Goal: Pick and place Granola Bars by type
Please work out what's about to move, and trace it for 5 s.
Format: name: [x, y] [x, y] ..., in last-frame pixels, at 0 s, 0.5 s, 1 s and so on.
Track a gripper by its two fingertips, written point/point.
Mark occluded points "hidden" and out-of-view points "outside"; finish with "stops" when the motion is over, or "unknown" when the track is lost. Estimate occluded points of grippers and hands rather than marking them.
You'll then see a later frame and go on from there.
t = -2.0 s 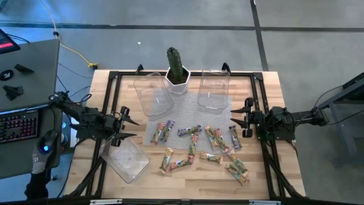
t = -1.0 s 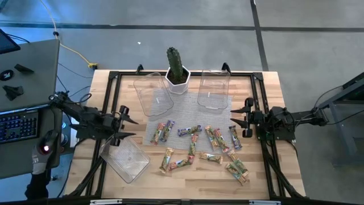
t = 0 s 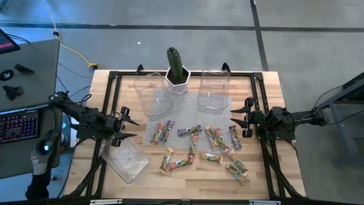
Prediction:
robot's left gripper: [139, 126]/[137, 135] [139, 126]/[137, 135] [138, 125]/[136, 134] [137, 124]/[135, 134] [138, 120]/[137, 130] [134, 115]/[131, 124] [130, 93]/[133, 100] [128, 86]/[134, 93] [130, 89]/[135, 96] stops
robot's right gripper: [230, 118]/[230, 112] [230, 118]/[230, 112] [230, 118]/[230, 112] [230, 118]/[230, 112] [230, 118]/[230, 112] [230, 116]/[231, 110] [240, 107]/[241, 100] [236, 95]/[236, 89] [240, 94]/[239, 87] [214, 113]/[215, 107] [233, 132]/[237, 129]

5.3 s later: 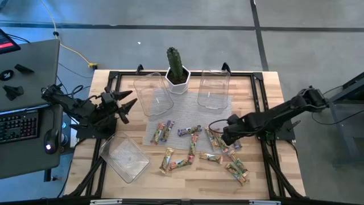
blue granola bar: [235, 137] [235, 137] [237, 136] [237, 136] hidden hidden hidden [206, 87] stops
robot's left gripper: [133, 92]/[137, 99] [134, 93]/[138, 100] [134, 93]/[138, 100] [133, 93]/[138, 100] [133, 93]/[138, 100] [133, 93]/[138, 100] [133, 93]/[138, 100] [139, 100]/[141, 108] [145, 104]/[147, 113] stops
robot's right gripper: [231, 135]/[235, 132] [230, 135]/[234, 132] [233, 134]/[236, 132] [222, 129]/[222, 128] [211, 82]/[212, 81] [211, 88]/[213, 86] [210, 84]/[212, 82] [207, 92]/[208, 88] [203, 103]/[204, 99] [217, 115]/[219, 109] [221, 139]/[225, 133]

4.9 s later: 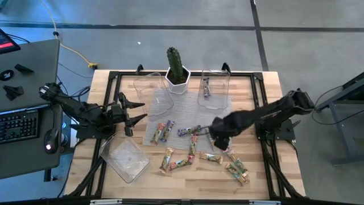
red granola bar: [221, 140] [221, 140] [213, 133] [204, 126] [191, 114] [167, 95] [158, 95] [156, 97] stops
robot's right gripper: [222, 136]/[225, 130] [220, 142]/[223, 137] [219, 142]/[222, 137] [218, 142]/[220, 139] [188, 115]/[189, 111] [164, 95]/[166, 92] [159, 95]/[160, 92] [157, 98]/[158, 95] [158, 97]/[159, 95] [153, 96]/[154, 94] [158, 96]/[159, 93]

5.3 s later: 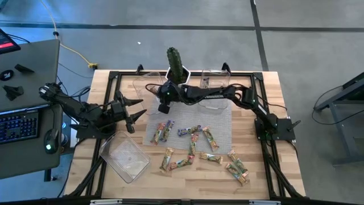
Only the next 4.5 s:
robot's left gripper: [143, 101]/[147, 110] [143, 101]/[147, 110] [143, 101]/[147, 110] [144, 103]/[147, 112] [146, 105]/[148, 115] [151, 110]/[153, 119] [160, 131]/[163, 140] [164, 148]/[168, 155] [164, 154]/[169, 159] [166, 146]/[170, 150]
robot's right gripper: [160, 97]/[161, 93] [155, 95]/[156, 89] [181, 115]/[181, 108] [195, 124]/[195, 118] [202, 127]/[202, 120] [213, 134]/[213, 127] [219, 141]/[217, 134] [215, 135]/[215, 128] [220, 137]/[219, 131] [221, 141]/[219, 135]

